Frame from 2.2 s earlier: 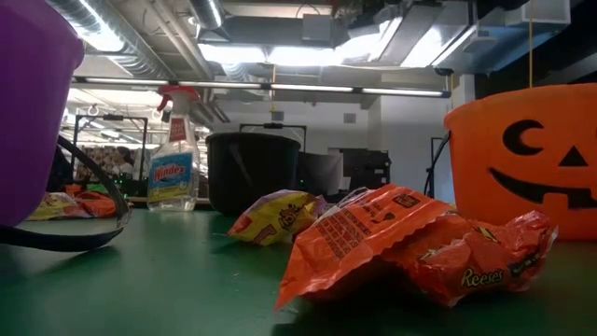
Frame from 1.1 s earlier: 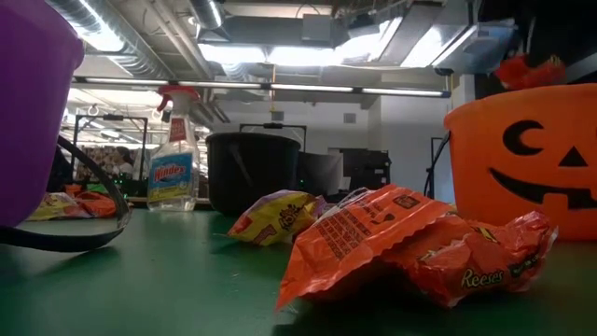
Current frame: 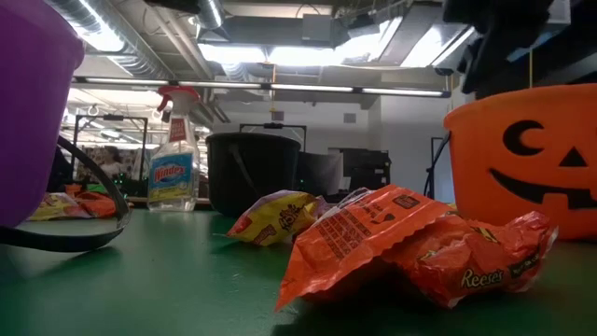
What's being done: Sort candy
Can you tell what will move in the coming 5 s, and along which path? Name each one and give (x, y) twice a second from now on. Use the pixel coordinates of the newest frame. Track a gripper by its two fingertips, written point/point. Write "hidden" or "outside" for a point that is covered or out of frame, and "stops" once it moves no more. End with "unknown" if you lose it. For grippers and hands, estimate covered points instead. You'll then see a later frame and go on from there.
robot's left gripper: (200, 10)/(198, 3) (197, 14)/(194, 5) (196, 16)/(193, 7) (198, 13)/(195, 4) (200, 10)/(197, 1) (197, 14)/(194, 6) (185, 47)/(178, 37) (144, 107)/(140, 103) (106, 161)/(103, 159) (104, 181)/(110, 183) (105, 187)/(109, 189)
robot's right gripper: (476, 73)/(464, 92) (408, 8)/(398, 29) (392, 10)/(387, 27) (388, 4)/(382, 19) (387, 6)/(382, 20) (381, 20)/(376, 33) (375, 14)/(371, 25) stops

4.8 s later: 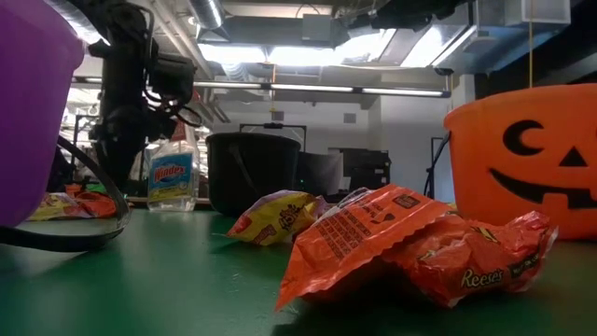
flat orange candy packet: (94, 201) (92, 202) (108, 184) (125, 166) (163, 127) (224, 94) (251, 108) hidden hidden hidden hidden
robot's left gripper: (115, 185)/(120, 187) (101, 194)/(102, 196) (102, 200)/(103, 202) (106, 194)/(106, 194) (163, 110)/(163, 110) (235, 91)/(235, 91) (248, 113)/(248, 112) (234, 108)/(236, 107) (166, 119)/(170, 117) (112, 177)/(119, 179) (98, 194)/(105, 198)

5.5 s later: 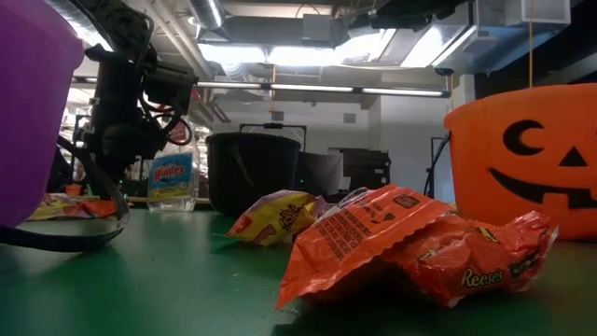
black plastic bucket: (253, 174) (253, 174) (253, 174) (253, 174) (253, 174) (253, 174) (253, 174) (253, 174) (250, 174) (244, 170) (237, 148)
robot's left gripper: (99, 194)/(105, 198) (101, 194)/(107, 199) (105, 195)/(111, 199) (109, 195)/(115, 199) (107, 195)/(113, 199) (120, 192)/(126, 195) (171, 131)/(177, 132) (214, 119)/(211, 119) (223, 133)/(218, 136) (221, 159)/(218, 161) (223, 148)/(223, 148)

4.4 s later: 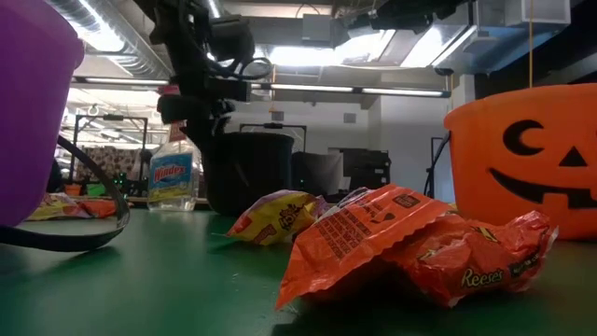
black plastic bucket: (247, 174) (234, 159) (243, 125) (245, 112) (256, 99) (262, 114) (261, 123) (262, 125) (265, 125) (266, 124) (270, 124)
robot's left gripper: (222, 160)/(217, 163) (222, 153)/(222, 153) (227, 131)/(227, 131) (220, 135)/(220, 135) (229, 129)/(229, 129) (233, 144)/(233, 144) (229, 151)/(229, 151) (231, 150)/(231, 150) (231, 147)/(231, 147) (232, 147)/(232, 147) (242, 138)/(232, 151)
robot's right gripper: (377, 15)/(371, 26) (377, 15)/(371, 26) (369, 1)/(365, 12) outside/(364, 9) (341, 22)/(338, 27) (305, 12)/(305, 14) (305, 36)/(309, 39) (288, 61)/(295, 68) (292, 85)/(302, 90) (296, 86)/(297, 87) (297, 85)/(297, 86)

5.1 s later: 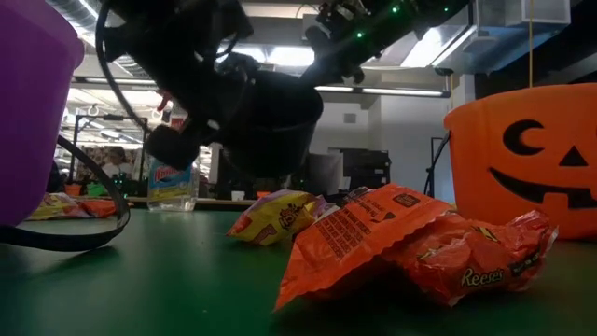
black plastic bucket: (271, 124) (279, 125) (283, 127) (294, 130) (314, 146) (316, 162) (309, 170) (303, 172) (301, 170) stops
robot's left gripper: (247, 130)/(236, 145) (269, 109)/(258, 128) (271, 100)/(256, 130) (270, 95)/(256, 125) (264, 88)/(261, 110) (265, 110)/(264, 125) (258, 124)/(257, 135) (254, 127)/(253, 137) (254, 127)/(253, 138) (248, 130)/(248, 141) (271, 145)/(278, 149)
robot's right gripper: (297, 85)/(298, 85) (301, 86)/(301, 86) (304, 87)/(304, 87) (313, 88)/(313, 88) (331, 95)/(331, 95) (326, 124)/(326, 124) (311, 131)/(311, 131) (294, 143)/(298, 139) (289, 116)/(294, 112) (289, 105)/(294, 102) (315, 78)/(319, 77)

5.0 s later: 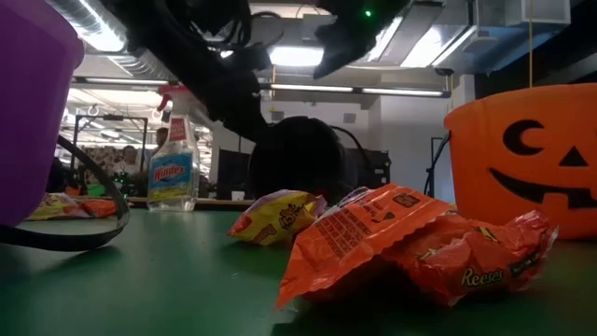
black plastic bucket: (301, 166) (299, 166) (307, 160) (302, 163) (298, 165) (294, 164) (291, 164) (286, 163) (277, 161) (272, 160) (268, 160)
robot's left gripper: (271, 145)/(278, 149) (286, 169)/(299, 176) (301, 178)/(315, 186) (299, 186)/(312, 197) (302, 193)/(311, 200) (291, 202)/(298, 207) (299, 205)/(300, 206) (304, 187)/(307, 192) (293, 194)/(296, 200) (282, 178)/(286, 187) (259, 190)/(264, 199)
robot's right gripper: (315, 78)/(319, 77) (329, 101)/(333, 101) (335, 121)/(338, 123) (330, 140)/(332, 143) (324, 140)/(326, 143) (321, 138)/(323, 141) stops

